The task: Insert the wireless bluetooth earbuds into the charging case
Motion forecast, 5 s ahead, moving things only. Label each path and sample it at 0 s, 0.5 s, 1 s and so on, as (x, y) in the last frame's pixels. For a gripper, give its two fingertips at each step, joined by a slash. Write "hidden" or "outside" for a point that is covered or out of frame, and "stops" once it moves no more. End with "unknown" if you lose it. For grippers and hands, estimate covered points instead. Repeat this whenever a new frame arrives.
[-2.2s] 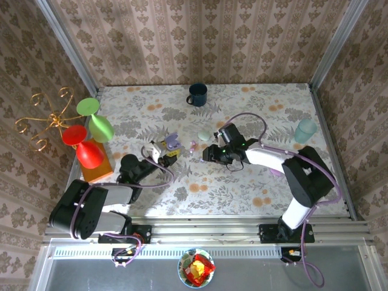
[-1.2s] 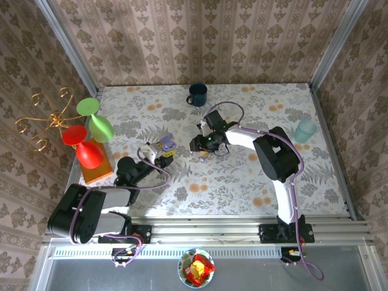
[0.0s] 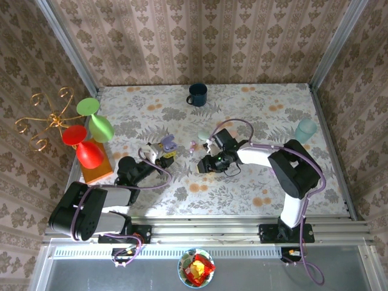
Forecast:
lavender charging case: (169, 143) (169, 143) (169, 143) (170, 144) (173, 146) (180, 148) (186, 150) stops
robot's left gripper: (170, 145)/(175, 150) (170, 145)/(175, 150) (170, 145)/(175, 151) (170, 145)/(175, 151) (176, 149)/(181, 154) (186, 152)/(190, 158) stops
robot's right gripper: (199, 171)/(205, 171) (198, 162)/(204, 162) (198, 163)/(202, 164) (199, 165)/(202, 165) (205, 155)/(207, 155) (197, 147)/(200, 146) (192, 147)/(195, 146) (192, 150)/(194, 148) (191, 152)/(195, 150) (189, 151)/(193, 149) (191, 146)/(197, 143)

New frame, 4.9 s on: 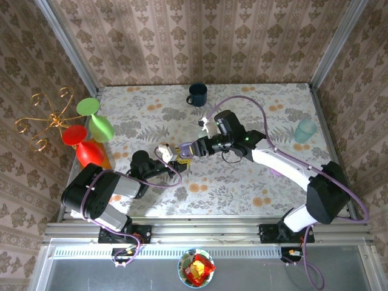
lavender charging case: (186, 150) (186, 152) (187, 147) (188, 142) (190, 139) (198, 141) (217, 148) (220, 153) stops
pink-purple charging case: (276, 171) (276, 171) hidden hidden hidden (276, 171) (276, 171) (276, 171) (276, 171) (272, 169) (267, 165)
robot's left gripper: (188, 153)/(191, 159) (188, 152)/(191, 159) (186, 149)/(190, 155) (190, 140)/(194, 146) (192, 138)/(196, 144) (188, 137)/(198, 154) (188, 146)/(198, 165) (192, 152)/(201, 172) (204, 156)/(210, 177) stops
robot's right gripper: (191, 148)/(197, 146) (184, 141)/(189, 138) (190, 147)/(197, 145) (193, 140)/(198, 144) (193, 137)/(193, 140) (203, 137)/(204, 140) (220, 147)/(222, 150) (224, 146)/(235, 152) (265, 149)/(282, 159) (271, 161)/(285, 173) (264, 156)/(274, 165)

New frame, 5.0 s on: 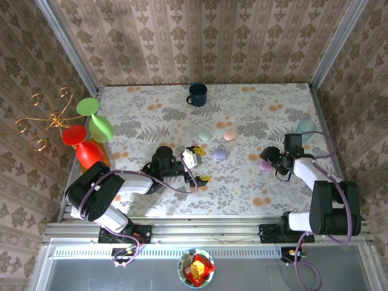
pink-purple charging case: (267, 165) (254, 168) (253, 169) (248, 170) (245, 170) (243, 171) (239, 173) (231, 166) (222, 160) (220, 155) (219, 146)
robot's left gripper: (206, 155)/(211, 176) (206, 155)/(212, 176) (209, 157)/(216, 177) (219, 157)/(228, 177) (235, 164)/(243, 182) (241, 166)/(247, 177) (236, 170)/(239, 177) (222, 160)/(225, 167) (220, 157)/(223, 164) (220, 156)/(223, 164) (211, 145)/(219, 161)
robot's right gripper: (263, 156)/(274, 164) (250, 159)/(260, 164) (251, 161)/(258, 164) (246, 161)/(255, 166) (257, 154)/(266, 161) (264, 160)/(273, 168) (260, 159)/(269, 166) (239, 156)/(245, 161) (224, 154)/(229, 158) (224, 155)/(226, 157) (225, 145)/(226, 147)

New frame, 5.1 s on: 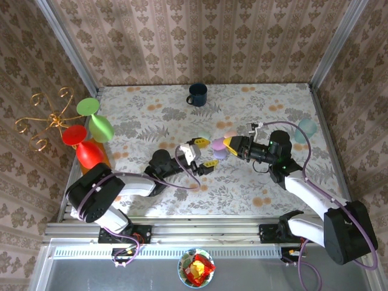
pink-purple charging case: (219, 144) (210, 136) (210, 134) (209, 136) (209, 136) (209, 138) (209, 146) (207, 157) (207, 159) (206, 158) (204, 156)
robot's left gripper: (210, 143)/(218, 159) (209, 136)/(215, 149) (207, 133)/(213, 145) (207, 134)/(212, 143) (208, 135)/(212, 143) (208, 136)/(212, 143) (208, 144)/(211, 151) (207, 157)/(208, 165) stops
robot's right gripper: (224, 142)/(225, 144) (217, 133)/(216, 136) (216, 131)/(215, 134) (215, 134)/(214, 136) (214, 134)/(214, 137) (214, 135)/(213, 137) (221, 131)/(222, 140) (220, 158)/(230, 146) (211, 167)/(222, 152) (213, 158)/(225, 146) (214, 148)/(227, 137)

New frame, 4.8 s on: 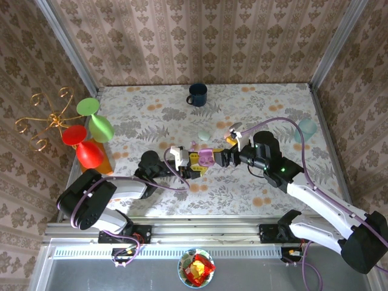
pink-purple charging case: (206, 158) (199, 151) (187, 141) (186, 141) (185, 141) (182, 142) (177, 140) (173, 138) stops
pink earbud: (192, 150) hidden (192, 150) (192, 150) (192, 150) (192, 150) (194, 154) (196, 158) (208, 164) (223, 172) (232, 177)
robot's left gripper: (206, 160)/(207, 167) (199, 153)/(201, 160) (186, 143)/(190, 149) (186, 142)/(189, 149) (185, 142)/(188, 149) (182, 144)/(185, 150) (174, 141)/(179, 147) (172, 140)/(177, 146) (177, 143)/(181, 150) (182, 147)/(185, 154) (174, 142)/(179, 148)
robot's right gripper: (213, 150)/(226, 139) (223, 140)/(236, 134) (212, 139)/(223, 142) (192, 145)/(200, 147) (187, 147)/(195, 149) (184, 145)/(190, 147) (185, 150)/(190, 149) (191, 153)/(193, 153) (216, 161)/(219, 161) (229, 174)/(234, 173) (227, 170)/(237, 168)

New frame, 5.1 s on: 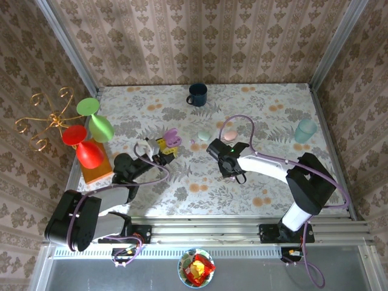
pink-purple charging case: (172, 138) (170, 137) (170, 137) (172, 137) (181, 140) (190, 142) (199, 144) (204, 146) (205, 146) (201, 143) (196, 138)
pink earbud: (232, 178) hidden hidden hidden hidden hidden (214, 153) (205, 149) (202, 148) (199, 144) (195, 141)
robot's left gripper: (172, 141)/(177, 147) (170, 140)/(175, 145) (170, 140)/(175, 145) (170, 140)/(175, 145) (171, 141)/(176, 146) (185, 144)/(189, 150) (199, 146)/(202, 153) (204, 149)/(206, 156) (206, 148)/(208, 156) (206, 147)/(208, 154) (205, 145)/(207, 152)
robot's right gripper: (228, 171)/(238, 168) (227, 173)/(236, 170) (230, 175)/(236, 172) (232, 175)/(235, 173) (232, 171)/(235, 170) (228, 160)/(231, 160) (218, 153)/(220, 153) (206, 148)/(208, 148) (204, 147)/(206, 147) (202, 146)/(205, 147) (203, 146)/(209, 146)

